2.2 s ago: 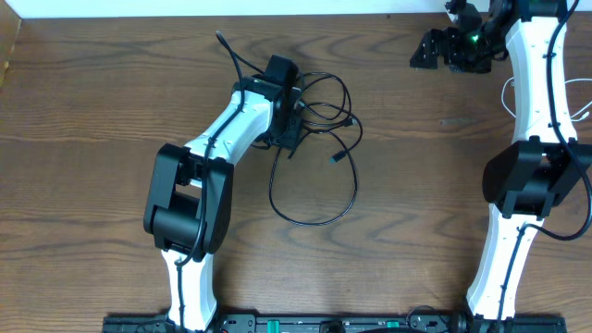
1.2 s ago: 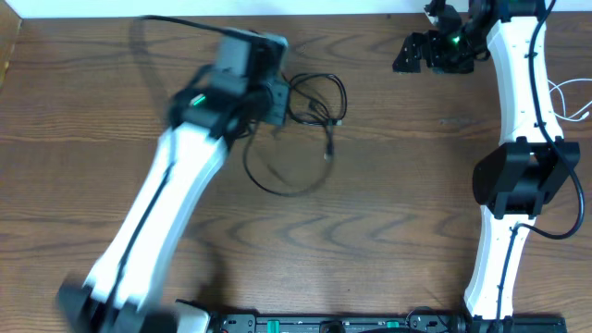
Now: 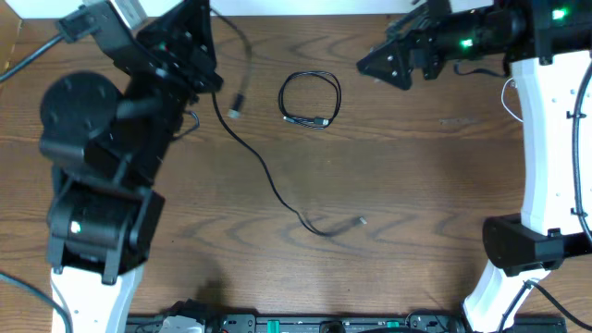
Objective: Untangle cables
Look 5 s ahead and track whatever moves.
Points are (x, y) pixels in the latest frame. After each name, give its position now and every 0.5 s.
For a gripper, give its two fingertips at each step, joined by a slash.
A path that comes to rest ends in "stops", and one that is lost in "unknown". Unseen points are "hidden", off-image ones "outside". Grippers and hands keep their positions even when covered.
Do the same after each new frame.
long black cable: (257, 134) (240, 122) (224, 111) (228, 114) (262, 119) (313, 76) (435, 67) (530, 92) (560, 148) (534, 170) (498, 196)
robot's left gripper: outside outside outside outside (163, 56)/(164, 54) (162, 92)/(181, 71) (164, 94)/(184, 73) (173, 95)/(194, 76) (195, 95)/(218, 78) (200, 95)/(223, 80) (218, 96)/(243, 83)
robot's right gripper: (356, 70)/(380, 41) (278, 122)/(285, 84) (236, 160)/(223, 128) (199, 142)/(199, 142) (259, 111)/(259, 111) (323, 37)/(323, 37) outside outside outside outside (574, 87)/outside

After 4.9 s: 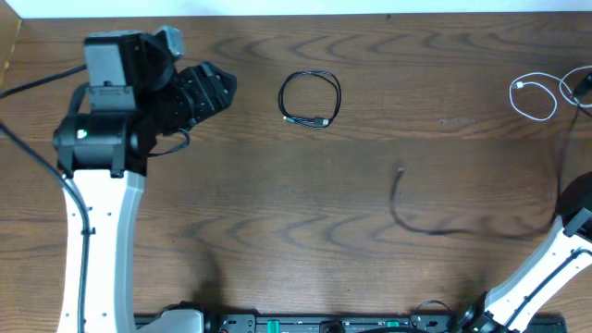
long black cable: (500, 194) (490, 202) (490, 202) (490, 202) (490, 202) (490, 202) (494, 202) (517, 159) (525, 156) (527, 164) (524, 164)
robot's left gripper: (212, 96)/(236, 82) (231, 92)/(255, 81) (231, 95)/(256, 85) (231, 94)/(256, 85) (231, 95)/(256, 85) (231, 95)/(256, 85) (231, 95)/(256, 85) (231, 95)/(256, 85) (231, 95)/(256, 85) (233, 95)/(258, 86) (275, 94)/(300, 87)
robot's right gripper: (576, 94)/outside (513, 77)/(537, 89) (432, 96)/(453, 98) (380, 163)/(393, 164) (371, 197)/(387, 199) (376, 191)/(386, 192) (382, 190)/(382, 190) (465, 55)/(465, 55) outside (574, 55)/outside (479, 70)/(518, 95)

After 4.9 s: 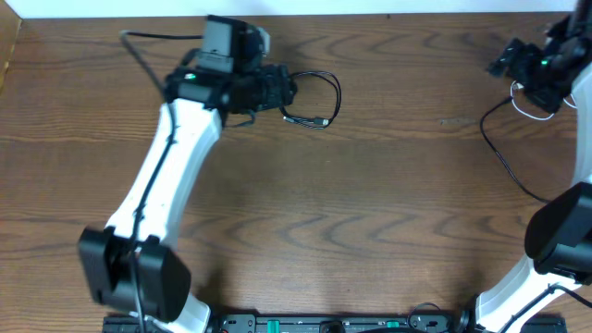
coiled black cable: (310, 100) (310, 100) (310, 100) (307, 108) (306, 131) (313, 157) (313, 157) (314, 157) (319, 156) (325, 154) (325, 146)
robot's left gripper: (270, 94)/(295, 88) (297, 108)/(315, 99) (294, 115)/(309, 104) (293, 122)/(305, 114) (291, 153)/(305, 150) (302, 149)/(319, 158) (289, 121)/(311, 133) (292, 121)/(310, 132) (299, 122)/(311, 130) (306, 131)/(307, 132) (310, 106)/(312, 107)
robot's right gripper: (489, 67)/(526, 94) (467, 79)/(510, 100) (459, 108)/(500, 128) (455, 119)/(495, 139) (455, 118)/(495, 138) (451, 117)/(491, 137) (439, 117)/(480, 134) (434, 117)/(475, 134) (429, 119)/(470, 134) (425, 121)/(467, 135) (394, 117)/(422, 121)

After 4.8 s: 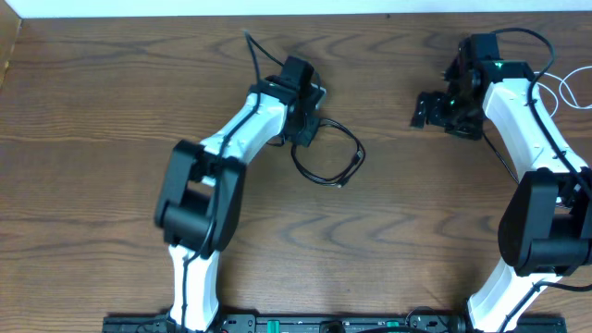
coiled black cable: (328, 154) (320, 135) (310, 117) (297, 101) (309, 125) (355, 111) (493, 114) (560, 148) (564, 102) (560, 117) (556, 131)
robot's left gripper: (304, 133)/(305, 134) (310, 85)/(312, 86) (303, 59)/(305, 60) (294, 50)/(296, 50) (296, 56)/(298, 56) (271, 81)/(285, 79) (273, 85)/(294, 83) (273, 87)/(294, 86) (272, 88)/(294, 87) (269, 88)/(292, 87) (218, 97)/(273, 94)
robot's right gripper: (412, 122)/(449, 132) (385, 91)/(409, 91) (368, 96)/(392, 93) (338, 95)/(364, 82) (311, 80)/(314, 77) (368, 66)/(368, 66) (562, 3)/(562, 3) outside outside (577, 33)/outside (459, 68)/(506, 75)

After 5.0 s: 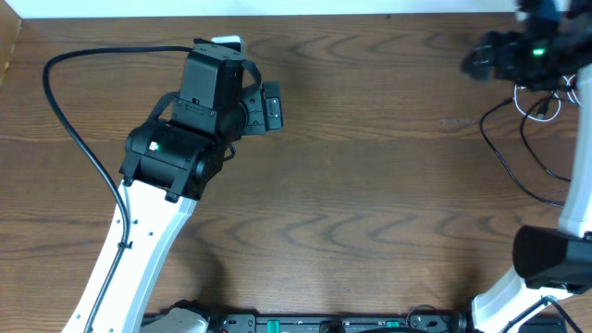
robot's left gripper: (218, 97)/(273, 94) (216, 97)/(271, 94) (216, 97)/(271, 94) (216, 97)/(271, 94) (216, 97)/(271, 94) (216, 97)/(271, 94) (216, 97)/(271, 94) (216, 97)/(271, 94) (216, 97)/(271, 94) (216, 99)/(270, 96) (177, 115)/(233, 109)
robot's right gripper: (459, 68)/(506, 75) (430, 106)/(484, 101) (424, 109)/(477, 105) (409, 104)/(459, 87) (405, 168)/(450, 146) (403, 209)/(447, 187) (407, 206)/(453, 184) stops

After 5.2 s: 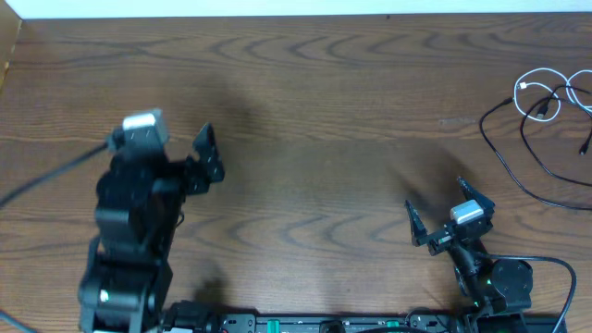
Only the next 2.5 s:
robot's left gripper: (157, 136)/(211, 127) (153, 178)/(200, 167) (163, 191)/(208, 182) (167, 192)/(213, 186) stops

